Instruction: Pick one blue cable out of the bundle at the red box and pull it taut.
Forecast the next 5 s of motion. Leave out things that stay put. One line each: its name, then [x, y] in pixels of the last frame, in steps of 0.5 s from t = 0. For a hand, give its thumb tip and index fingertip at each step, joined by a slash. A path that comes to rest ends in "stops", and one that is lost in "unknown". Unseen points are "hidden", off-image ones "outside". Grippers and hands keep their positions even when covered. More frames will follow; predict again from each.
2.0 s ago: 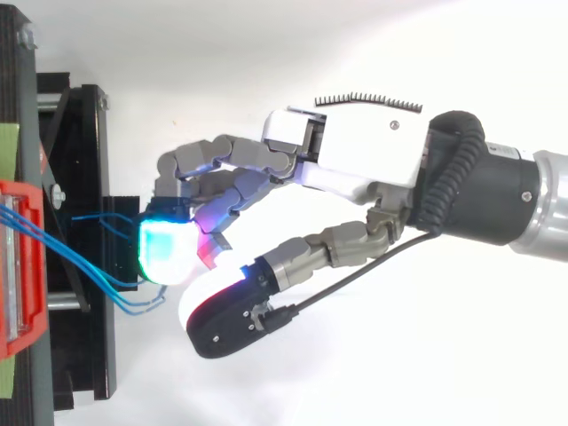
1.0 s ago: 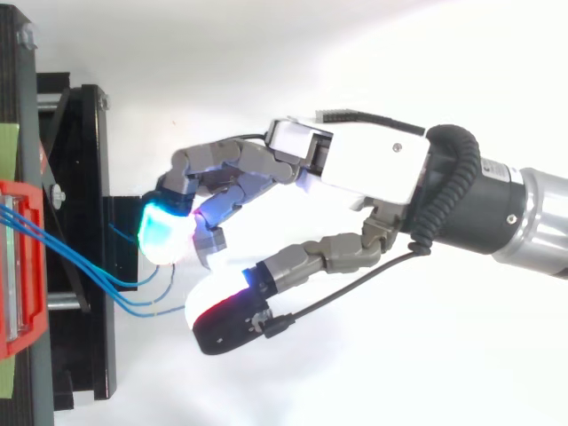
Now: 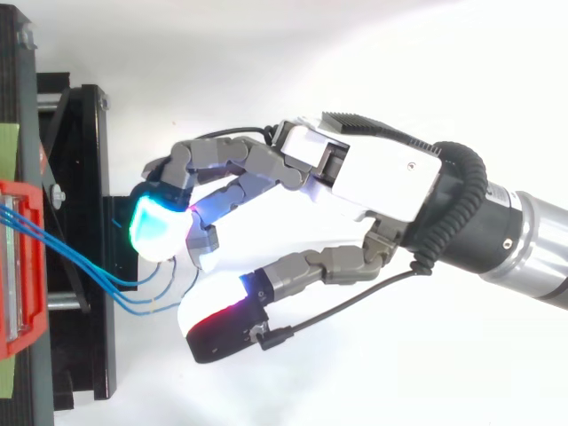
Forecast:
blue cable: [99, 271] [99, 271] [99, 271] [99, 271] [99, 271] [101, 271] [104, 272] [109, 276] [122, 279] [139, 270] [152, 257]
blue cable: [110, 287] [110, 287] [110, 287] [110, 287] [110, 287] [110, 286] [108, 284] [109, 284] [116, 288] [131, 278] [145, 264]
blue cable: [128, 309] [128, 309] [128, 309] [128, 309] [128, 309] [127, 306] [125, 300] [125, 301] [130, 301] [142, 286] [154, 270]
robot hand: [183, 326]/[154, 259] [178, 331]/[152, 264] [173, 335]/[150, 270] [167, 340]/[145, 274] [160, 346]/[139, 278] [152, 343]/[136, 284] [142, 329]/[137, 294] [139, 329]/[138, 298] [149, 331]/[149, 301] [176, 318]/[178, 291] [200, 306]/[203, 279]

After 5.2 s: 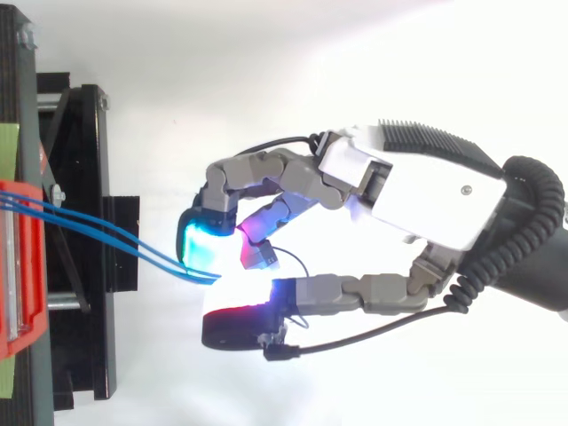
blue cable: [156, 253] [160, 262] [162, 268] [166, 273] [167, 274] [164, 274] [161, 267] [158, 260] stops
blue cable: [149, 260] [151, 268] [153, 276] [157, 288] [155, 290] [110, 276] [105, 272] [115, 269] stops
blue cable: [158, 265] [159, 273] [161, 285] [164, 305] [162, 316] [132, 294] [130, 292] [140, 290] [135, 298] stops
robot hand: [208, 304]/[210, 276] [212, 312]/[213, 281] [219, 321]/[215, 287] [224, 343]/[218, 296] [216, 350]/[219, 299] [210, 343]/[219, 301] [205, 338]/[217, 297] [204, 334]/[217, 292] [204, 324]/[218, 290] [205, 329]/[219, 291] [207, 329]/[219, 292]

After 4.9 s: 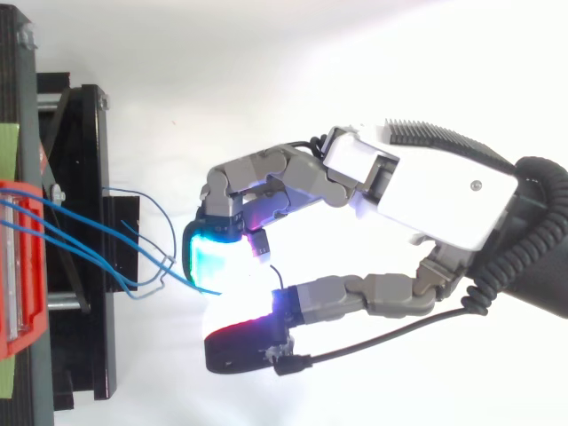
blue cable: [155, 260] [155, 260] [152, 255] [147, 245] stops
robot hand: [207, 329]/[219, 292] [207, 328]/[220, 294] [212, 330]/[225, 303] [214, 327]/[226, 307] [210, 329]/[220, 310] stops

